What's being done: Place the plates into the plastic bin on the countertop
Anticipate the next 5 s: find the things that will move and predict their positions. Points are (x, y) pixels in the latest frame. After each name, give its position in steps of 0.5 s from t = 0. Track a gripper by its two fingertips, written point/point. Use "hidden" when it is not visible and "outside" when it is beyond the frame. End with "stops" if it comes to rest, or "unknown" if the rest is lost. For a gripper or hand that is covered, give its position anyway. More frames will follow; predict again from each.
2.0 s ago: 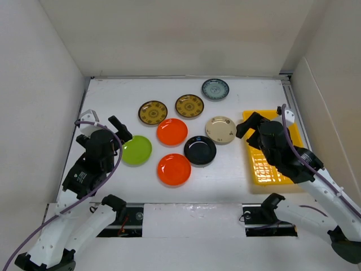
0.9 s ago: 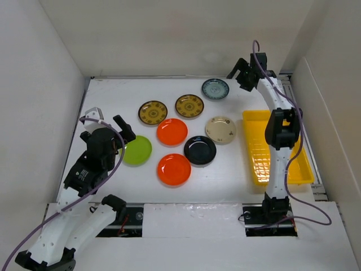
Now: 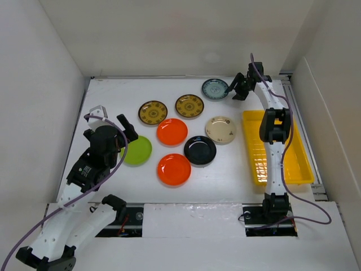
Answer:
blue patterned plate: (215, 89) (215, 89) (213, 87) (221, 72) (266, 100) (274, 124) (270, 135) stops
yellow patterned plate: (190, 106) (190, 106) (190, 106) (190, 106) (190, 106) (190, 106) (190, 106) (190, 106) (191, 106) (196, 107) (247, 108)
robot's left gripper: (111, 134)/(132, 125) (111, 134)/(133, 126) (112, 134)/(133, 125) (112, 133)/(134, 125) (113, 133)/(135, 125) (113, 133)/(135, 125) (115, 133)/(136, 125) stops
robot's right gripper: (226, 92)/(233, 98) (226, 95)/(228, 97) (223, 95)/(223, 95) (229, 82)/(229, 82) (282, 121)/(282, 121) (283, 137)/(283, 137) (277, 119)/(283, 136) (207, 89)/(219, 95) (195, 103)/(205, 107) (204, 108)/(204, 108) (255, 104)/(255, 104)

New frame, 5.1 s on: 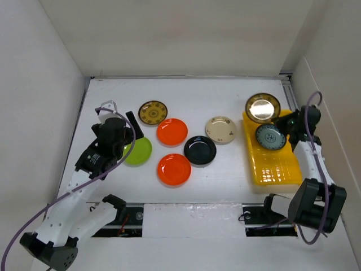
yellow patterned plate: (263, 108) (270, 135) (271, 135) (271, 135) (271, 135) (271, 135) (271, 135) (271, 135) hidden hidden hidden
yellow patterned plate: (153, 112) (153, 112) (153, 112) (153, 112) (152, 111) (168, 113) (208, 122) (218, 122) (233, 123) (253, 129) (272, 135)
robot's left gripper: (116, 133)/(137, 126) (130, 120)/(149, 109) (121, 120)/(136, 106) (136, 122)/(143, 115) (142, 115)/(142, 114) (141, 92)/(142, 92) (198, 117)/(198, 117) (203, 111)/(203, 111) (183, 102)/(202, 96) (159, 118)/(178, 110) (146, 122)/(164, 113)
robot's right gripper: (273, 119)/(273, 119) (279, 132)/(284, 146) (274, 122)/(281, 137) (243, 125)/(252, 133) (242, 125)/(250, 132) (224, 127)/(232, 131) (218, 109)/(227, 113) (230, 117)/(230, 117) (271, 120)/(271, 120) (286, 133)/(290, 146) (270, 116)/(278, 131)

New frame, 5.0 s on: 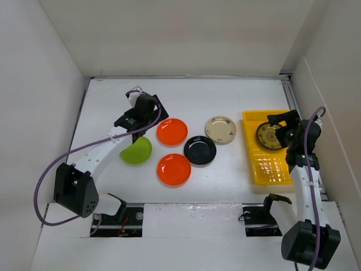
orange plate: (172, 132) (172, 132) (175, 129) (176, 128) (182, 123) (192, 120) (216, 118) (259, 121) (277, 137) (272, 134) (272, 134)
robot's left gripper: (146, 122)/(164, 113) (150, 132)/(165, 125) (159, 130)/(162, 129) (161, 129)/(163, 128) (161, 121)/(161, 121) (177, 117)/(177, 117) (182, 118)/(185, 118) (180, 108)/(196, 104) (193, 112)/(208, 110) (196, 119)/(211, 119) (206, 122)/(211, 122)
robot's right gripper: (270, 116)/(278, 131) (246, 122)/(255, 130) (244, 125)/(254, 132) (244, 125)/(253, 132) (235, 126)/(243, 130) (218, 123)/(227, 127) (209, 123)/(210, 123) (280, 134)/(280, 135) (280, 137)/(284, 153) (286, 128)/(290, 146) (281, 127)/(286, 144)

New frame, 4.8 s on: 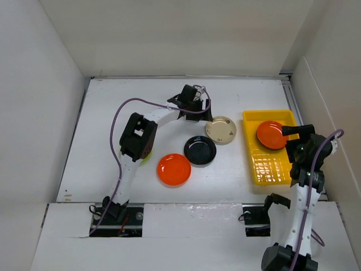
beige plate: (221, 129) (222, 127) (222, 119) (224, 118) (229, 117) (260, 130) (273, 135) stops
black plate: (200, 150) (200, 150) (200, 150) (200, 150) (200, 150) (200, 150) (200, 150) (200, 150) (200, 150) (198, 146) (225, 128)
robot's left gripper: (201, 120)/(212, 120) (211, 123)/(212, 123) (211, 108)/(212, 108) (212, 108)/(212, 108) (202, 111)/(218, 111) (179, 113)/(198, 111) (173, 119)/(193, 117) (165, 116)/(185, 112) (150, 111)/(168, 102) (130, 111)/(147, 100) (132, 127)/(149, 117)
robot's right gripper: (283, 127)/(288, 144) (276, 124)/(281, 140) (235, 127)/(244, 135) (230, 121)/(238, 127) (237, 122)/(237, 122) (278, 141)/(278, 142) (283, 129)/(287, 145) (255, 134)/(263, 148) (215, 150)/(227, 158) (209, 147)/(209, 148) (244, 128)/(244, 128)

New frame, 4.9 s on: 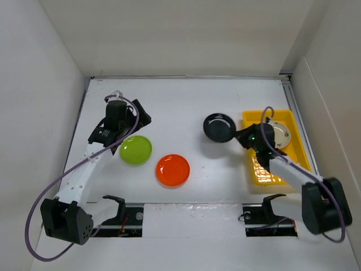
black plate: (219, 128) (253, 132) (273, 134) (274, 134) (274, 134) (274, 134) (274, 134) hidden hidden hidden hidden
orange plate: (173, 170) (173, 170) (173, 170) (173, 170) (173, 170) (173, 170) (181, 159) (218, 148) (263, 137) (274, 134) (274, 134)
robot's left gripper: (132, 127)/(149, 117) (133, 126)/(151, 117) (133, 126)/(151, 117) (118, 126)/(133, 115) (107, 134)/(122, 121) (105, 134)/(120, 121) (106, 134)/(121, 121) (104, 133)/(120, 119) (105, 132)/(121, 119) (106, 134)/(122, 121) (88, 143)/(100, 126)
robot's right gripper: (233, 134)/(233, 134) (291, 141)/(291, 141) (286, 126)/(293, 144) (189, 150)/(202, 151) (179, 153)/(186, 154) (180, 157)/(183, 157) (186, 158)/(186, 158) (274, 121)/(274, 121) (288, 128)/(292, 144) (249, 117)/(258, 129) (153, 143)/(166, 145)

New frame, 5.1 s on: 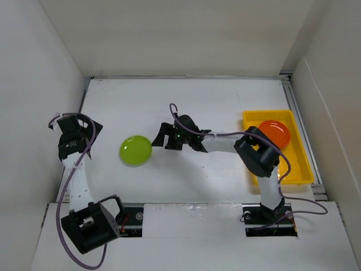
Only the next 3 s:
green plate: (135, 150) (135, 148) (216, 109) (276, 127) (274, 133) stops
robot's left gripper: (86, 145)/(98, 127) (90, 144)/(101, 127) (101, 139)/(114, 125) (109, 136)/(121, 124) (109, 136)/(121, 123) (95, 130)/(109, 116) (86, 147)/(108, 138)
robot's right gripper: (152, 144)/(165, 147) (149, 146)/(150, 146) (212, 119)/(212, 119) (285, 141)/(285, 141) (285, 128)/(291, 145) (259, 116)/(274, 126) (276, 146)/(294, 150)

